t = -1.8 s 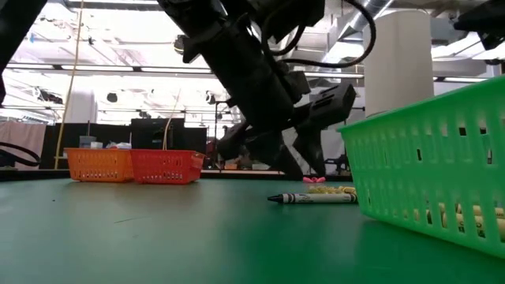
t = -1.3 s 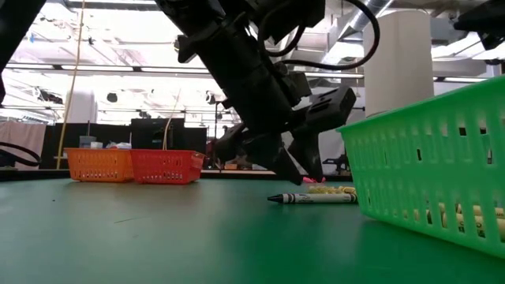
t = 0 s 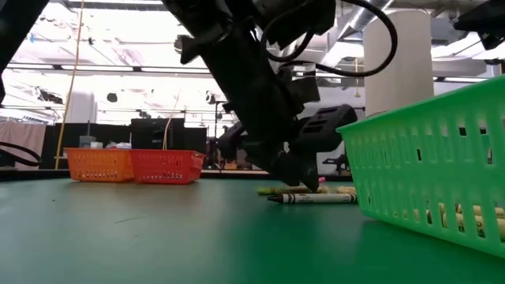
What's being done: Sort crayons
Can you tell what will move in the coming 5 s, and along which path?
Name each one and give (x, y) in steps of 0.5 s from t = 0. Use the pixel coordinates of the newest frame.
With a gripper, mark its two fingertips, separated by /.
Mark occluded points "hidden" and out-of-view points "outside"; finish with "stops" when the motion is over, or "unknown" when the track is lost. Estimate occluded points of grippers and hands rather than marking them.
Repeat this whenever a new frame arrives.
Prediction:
yellow crayon: (290, 190) (292, 191) (293, 191) (288, 191) (283, 191) (283, 191) (285, 191) (286, 191) (288, 191) (298, 187) (315, 152)
yellow crayon: (298, 190) (293, 190) (289, 190) stops
robot's left gripper: (300, 184)/(315, 186) (295, 171)/(309, 173) (300, 166)/(310, 171) (301, 173)/(309, 178) (287, 189)/(294, 195) (292, 164)/(300, 170) (285, 181)/(292, 188) (290, 182)/(295, 187) (279, 198)/(283, 203) (271, 206)/(272, 206) (304, 155)/(304, 155)

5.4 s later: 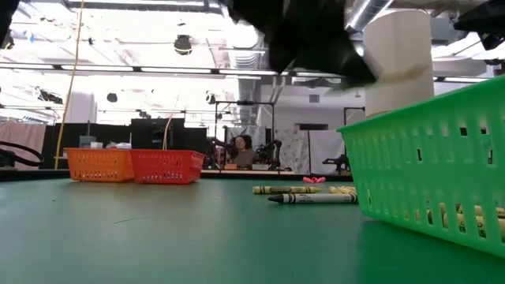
yellow crayon: (380, 80) hidden hidden (453, 34) (469, 143) (470, 219) stops
yellow crayon: (287, 190) (287, 190) (287, 190) (287, 190) (287, 190) (287, 190) (287, 190) (292, 190) (297, 190) (322, 160) (361, 109)
robot's left gripper: (371, 80)/(371, 80) outside outside outside outside (373, 65)/(389, 61) (303, 149)/(312, 151) (274, 186)/(281, 191) (274, 208)/(275, 209) (296, 181)/(297, 181) (345, 122)/(346, 122)

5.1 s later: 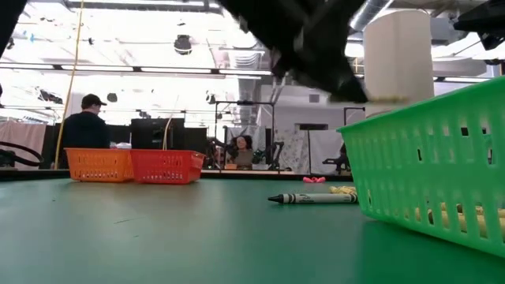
yellow crayon: (369, 99) hidden hidden hidden hidden hidden (462, 213) stops
robot's left gripper: (361, 101)/(362, 101) outside outside outside outside outside outside/(503, 30) (373, 105)/(391, 102) (319, 145)/(336, 143) (312, 157)/(331, 157) (323, 153)/(342, 151)

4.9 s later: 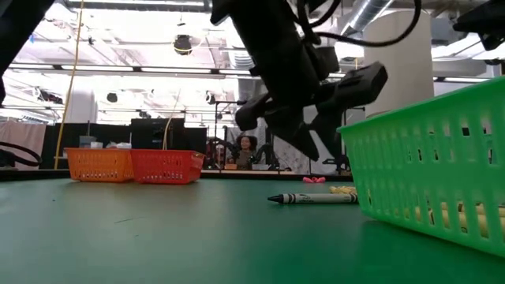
yellow crayon: (341, 190) (341, 190) (337, 190) (333, 190) (333, 190) (295, 190) (290, 191) (319, 151) (377, 74) (431, 12) hidden
robot's left gripper: (321, 155)/(339, 153) (331, 175)/(350, 175) (308, 188)/(321, 189) (298, 146)/(310, 147) (327, 177)/(340, 177) (304, 190)/(316, 192) (299, 197)/(300, 197) (329, 169)/(329, 169) (392, 69)/(392, 69) outside outside

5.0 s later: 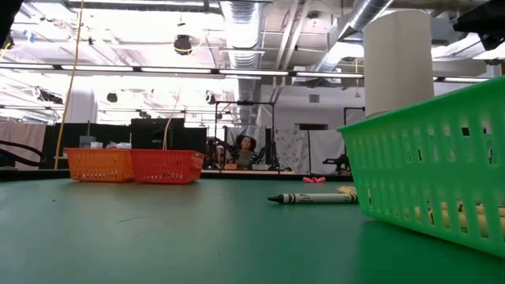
yellow crayon: (349, 190) (349, 190) (349, 190) (349, 190) (348, 190) (346, 189) (312, 190) (279, 191) (270, 191) (267, 191) (282, 193)
robot's left gripper: outside outside (462, 69)/(464, 69) (389, 112)/(406, 111) (362, 145)/(378, 145) (339, 182)/(354, 186) (301, 186)/(313, 191) (298, 149)/(307, 152) (266, 155)/(278, 158) (267, 185)/(281, 190) (273, 195)/(274, 195)

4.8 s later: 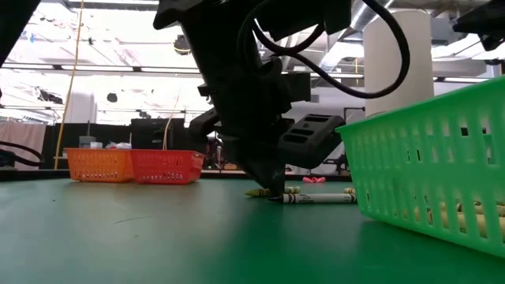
yellow crayon: (272, 192) (298, 195) (314, 198) (319, 200) (319, 200) (317, 199) (301, 171) (322, 102) hidden hidden (458, 205)
black crayon: (312, 198) (312, 198) (318, 200) (325, 202) (328, 203) (350, 209) stops
robot's left gripper: (272, 196)/(274, 197) (295, 166)/(295, 166) (307, 115)/(307, 115) (307, 136)/(318, 138) (320, 168)/(338, 173) (296, 205)/(306, 210) (290, 185)/(290, 185) (337, 73)/(337, 73) outside outside (430, 45)/(453, 28)

